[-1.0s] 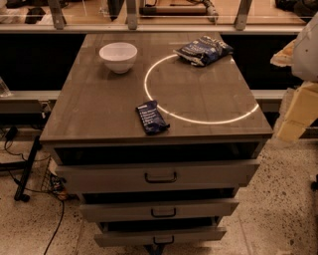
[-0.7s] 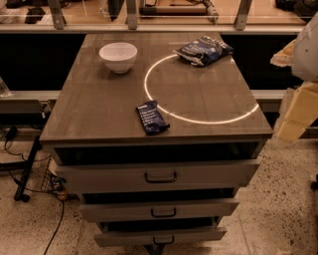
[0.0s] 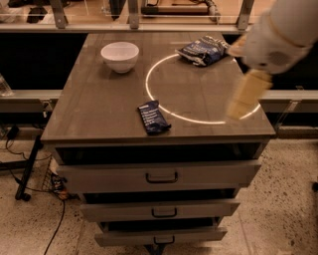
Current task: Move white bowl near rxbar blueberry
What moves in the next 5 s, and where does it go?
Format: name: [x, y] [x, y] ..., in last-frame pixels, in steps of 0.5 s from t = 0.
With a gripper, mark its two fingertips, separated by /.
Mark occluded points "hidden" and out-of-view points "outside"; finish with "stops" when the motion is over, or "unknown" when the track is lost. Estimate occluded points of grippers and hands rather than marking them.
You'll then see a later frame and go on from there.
white bowl: [118, 58] [118, 58] [118, 58] [118, 58] [118, 58] [118, 58] [118, 58] [118, 58] [119, 58] [125, 51] [138, 54]
robot gripper: [231, 122]/[228, 114] [177, 102]/[177, 95] [163, 97]/[163, 91] [156, 92]/[156, 86] [132, 80]/[133, 74] [125, 81]/[126, 74] [118, 83]/[120, 74] [113, 81]/[114, 72] [109, 72]/[111, 65] [117, 62]/[120, 56] [129, 62]/[132, 56]

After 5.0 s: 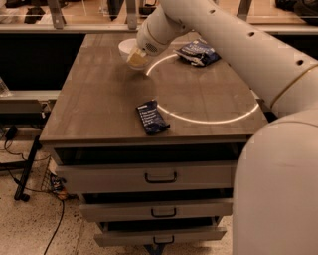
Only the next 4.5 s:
white bowl: [138, 54] [153, 60] [171, 80] [175, 83] [175, 85] [171, 86] [168, 88] stops
robot gripper: [129, 62]/[132, 56] [145, 73]/[148, 67] [162, 94]/[164, 87] [168, 100]/[170, 92] [166, 104]/[168, 96] [161, 107]/[163, 98] [157, 111]/[157, 101] [176, 100]/[175, 94] [217, 74]/[214, 70] [211, 73]/[208, 69]

